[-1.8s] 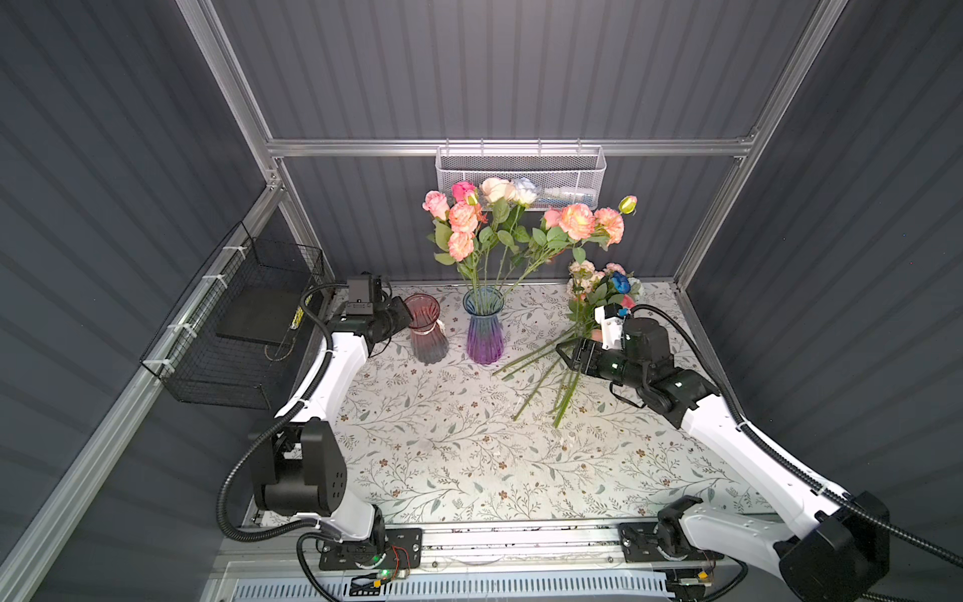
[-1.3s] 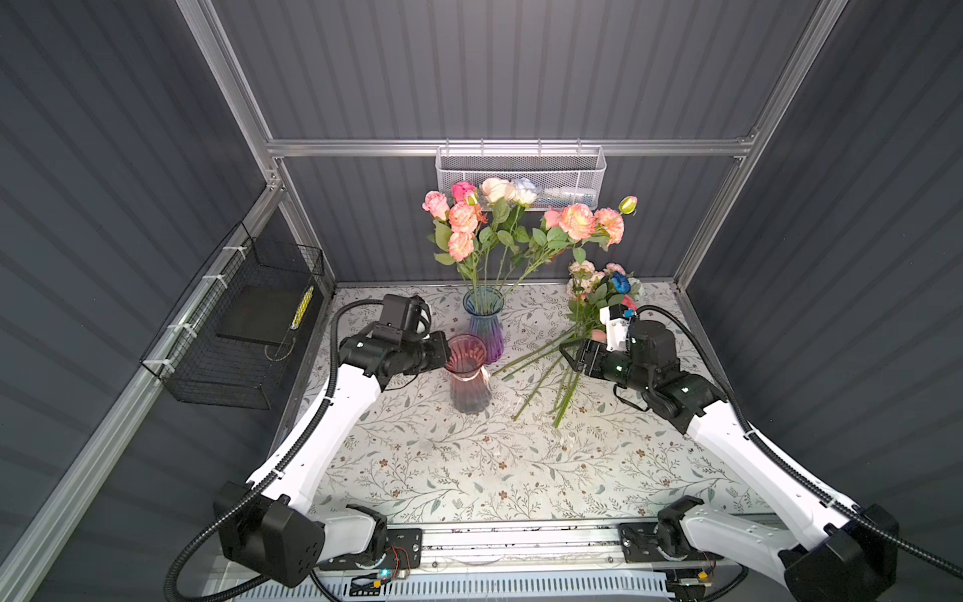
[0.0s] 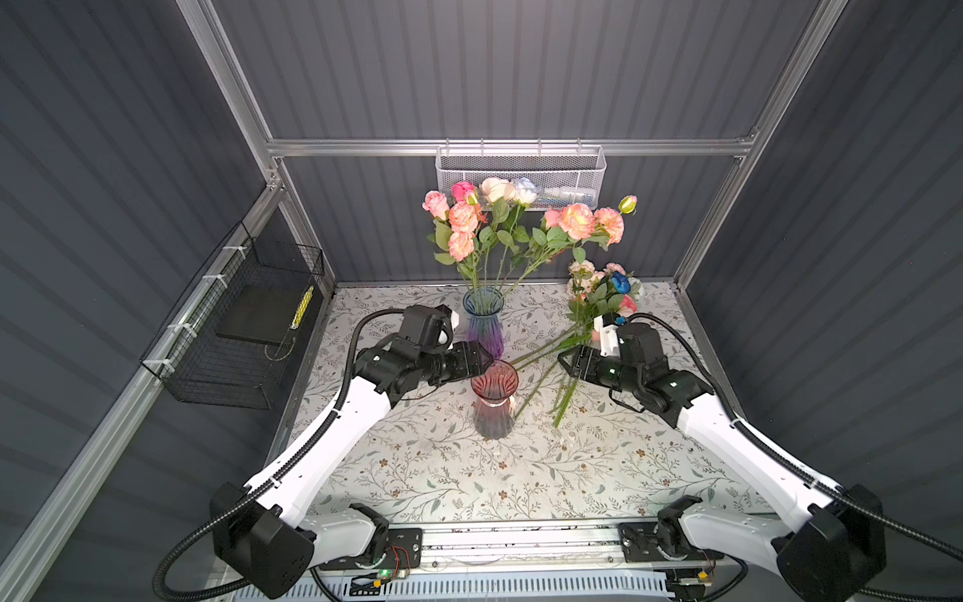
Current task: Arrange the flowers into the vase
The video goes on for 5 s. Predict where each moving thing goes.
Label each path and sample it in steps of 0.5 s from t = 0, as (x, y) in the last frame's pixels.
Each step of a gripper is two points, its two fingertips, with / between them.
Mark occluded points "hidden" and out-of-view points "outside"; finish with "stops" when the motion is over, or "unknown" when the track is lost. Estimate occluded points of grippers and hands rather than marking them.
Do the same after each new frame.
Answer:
cream white rose: (566, 361) (566, 361) (566, 361) (596, 372) (603, 374) (611, 376) (615, 378) (618, 368) (618, 369) (618, 374) (625, 367)
coral pink rose: (578, 336) (578, 336) (578, 336) (593, 349) stops
pale pink tulip: (578, 375) (578, 375) (578, 375) (597, 376) (605, 380) (612, 383) stops
blue rose: (575, 322) (575, 322) (575, 322) (593, 336) stops
cream double-bloom peony stem: (578, 328) (578, 328) (578, 328) (590, 334) stops
small pink flower spray: (591, 336) (591, 336) (591, 336) (603, 340) (606, 341) stops
robot's left gripper: (464, 367)/(492, 359) (443, 353)/(478, 347) (436, 364)/(472, 358) stops
robot's right gripper: (559, 356)/(578, 362) (528, 341)/(542, 349) (520, 334)/(532, 342) (554, 363)/(566, 371) (580, 352)/(592, 358) (598, 368)/(606, 372) (601, 381)/(608, 385) (608, 371)/(608, 371) (622, 349)/(627, 351) (601, 384)/(610, 388) (600, 390)/(603, 392)

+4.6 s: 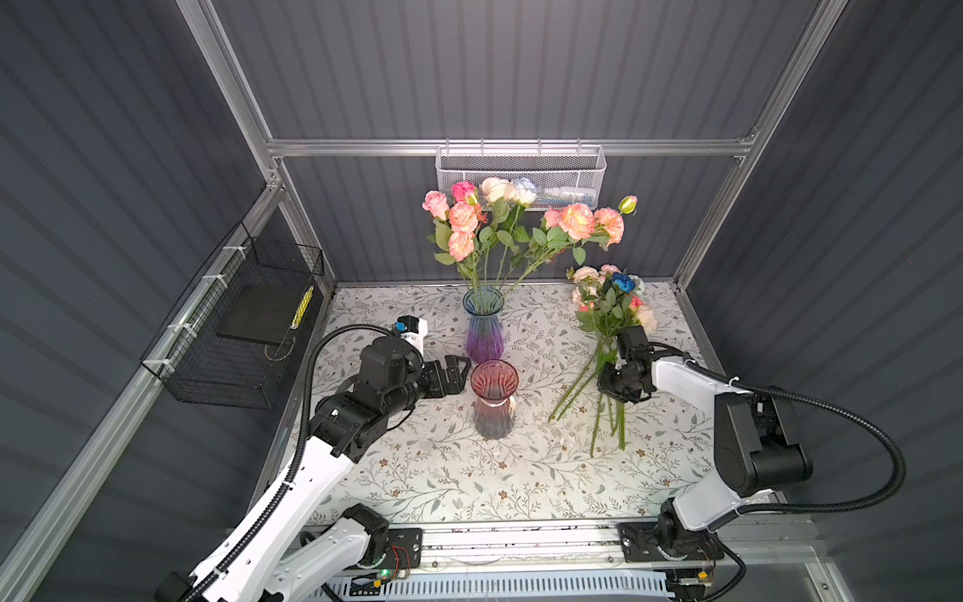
cream white rose: (618, 375) (628, 364) (653, 331) (667, 257) (574, 204) (499, 264) (490, 308) stops
robot's right gripper: (599, 386)/(608, 391) (601, 390)/(602, 391) (623, 359)/(624, 359) (621, 314)/(622, 314) (514, 293)/(516, 292) (481, 338)/(482, 337) (490, 358)/(507, 346) (539, 373)/(555, 367) (581, 373)/(589, 377) (579, 362)/(586, 367) (581, 364)/(586, 367)

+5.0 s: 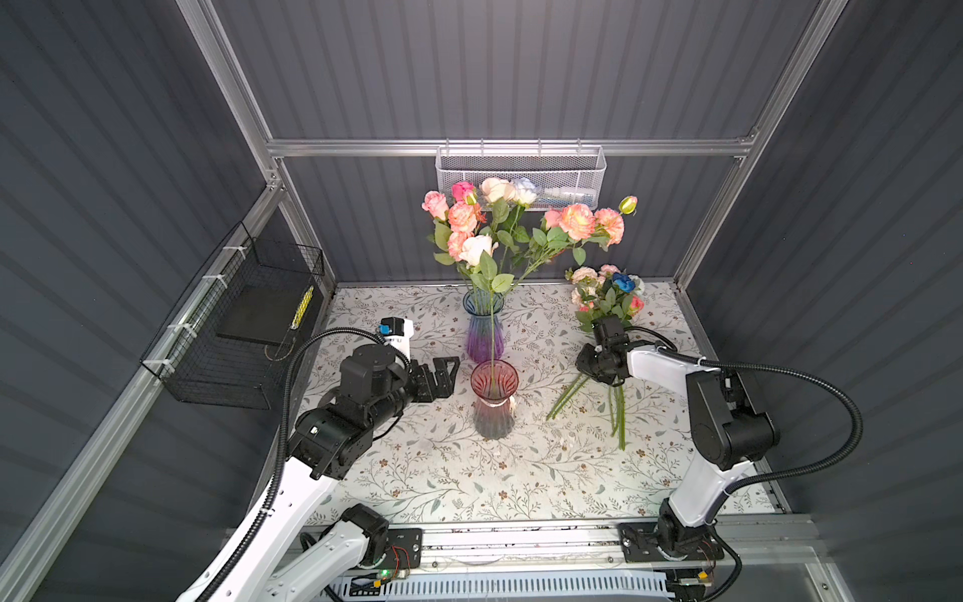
coral pink rose: (599, 352) (609, 331) (580, 310) (527, 289) (477, 274) (463, 275) (458, 249) (461, 253) (470, 279) (478, 305) (480, 310)
robot's left gripper: (418, 362)/(458, 361) (418, 363)/(458, 361) (420, 353)/(460, 354) (450, 328)/(481, 346) (481, 306)/(497, 331) (494, 313)/(495, 315) (480, 284)/(481, 286) (492, 297)/(494, 298) (462, 312)/(488, 323) (418, 314)/(458, 322) (402, 341)/(441, 345)
robot's right gripper: (580, 364)/(586, 367) (590, 360)/(590, 360) (628, 338)/(629, 339) (614, 316)/(614, 315) (502, 360)/(503, 359) (494, 366)/(494, 364) (533, 368)/(547, 348) (548, 369)/(565, 351) (543, 367)/(562, 349) (564, 357)/(583, 356) (580, 372)/(594, 382)

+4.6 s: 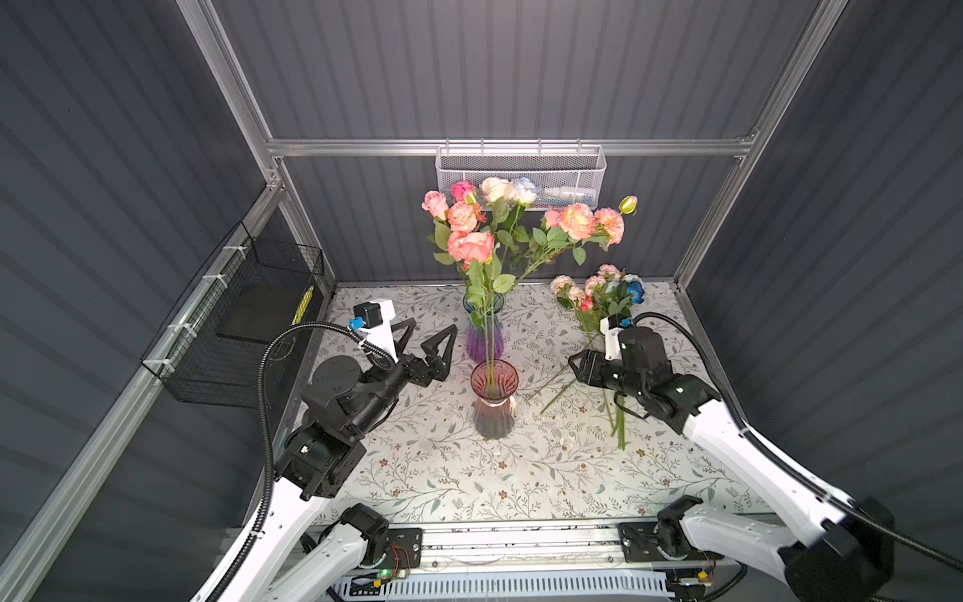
pale pink tulip: (617, 385) (612, 378) (607, 370) (602, 363) (584, 322) (532, 295) (485, 332) (493, 377) (497, 370) stops
robot's left gripper: (415, 321)/(454, 328) (402, 344)/(441, 347) (403, 351)/(442, 353) (402, 352)/(441, 354) (403, 353)/(441, 354) (401, 356)/(440, 357) stops
robot's right gripper: (569, 359)/(587, 362) (580, 372)/(593, 382) (580, 370)/(585, 375) (593, 359)/(594, 360) (585, 342)/(586, 342) (504, 303)/(505, 302) (477, 341)/(485, 335) (510, 359)/(531, 344) (573, 351)/(592, 354) (568, 355)/(580, 367) (565, 345)/(573, 357)

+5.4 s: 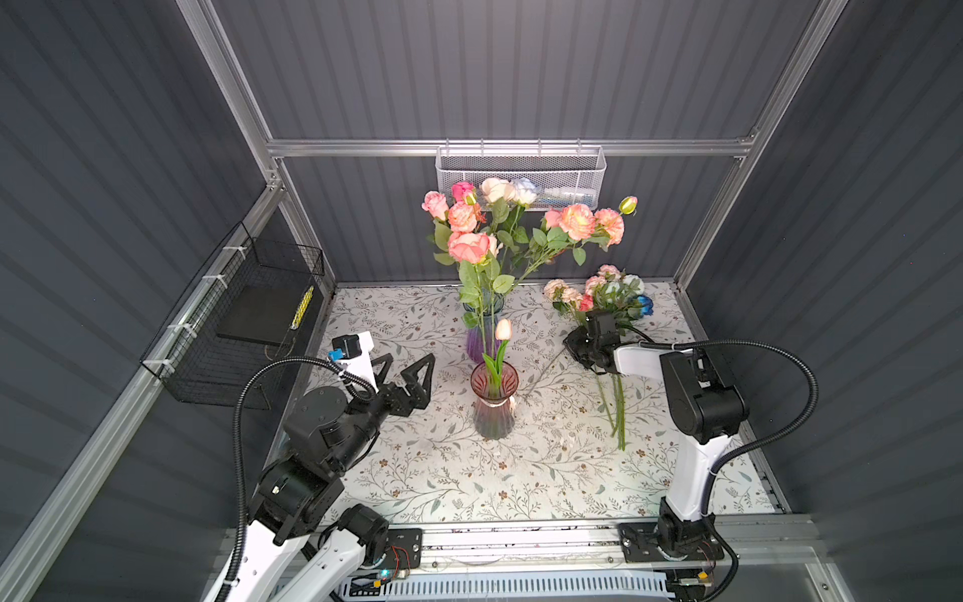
blue rose: (593, 339) (609, 319) (640, 312) (707, 268) (587, 207) (525, 260) (495, 310) stops
robot's right gripper: (567, 341)/(568, 342) (580, 334)/(580, 334) (602, 332)/(602, 332) (635, 310)/(635, 310) (527, 286)/(527, 286) (493, 312)/(494, 312) (497, 350)/(513, 337) (542, 354)/(560, 351) (582, 354)/(599, 359) (583, 361)/(590, 363) (578, 353)/(579, 353)

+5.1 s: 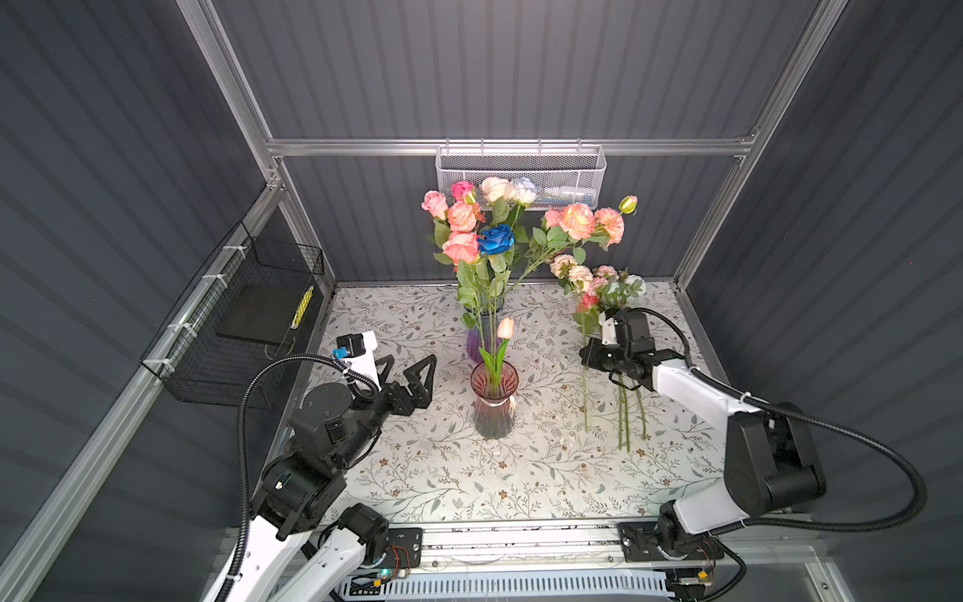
cream double-bloom peony stem: (578, 327) (639, 296) (682, 251) (600, 252) (490, 265) (440, 264) (442, 259) (451, 259) (453, 319) stops
robot's left gripper: (395, 358)/(435, 358) (399, 356)/(439, 357) (401, 346)/(441, 349) (448, 313)/(476, 332) (482, 306)/(492, 322) (490, 313)/(490, 315) (466, 298)/(468, 300) (479, 305)/(481, 306) (456, 320)/(484, 330) (410, 310)/(452, 311) (386, 332)/(428, 329)
robot's right gripper: (581, 352)/(582, 352) (621, 337)/(622, 338) (656, 320)/(657, 321) (558, 325)/(558, 325) (498, 350)/(499, 350) (491, 357)/(495, 351) (533, 351)/(543, 335) (541, 355)/(553, 339) (540, 357)/(556, 339) (541, 355)/(562, 340) (584, 358)/(599, 362)

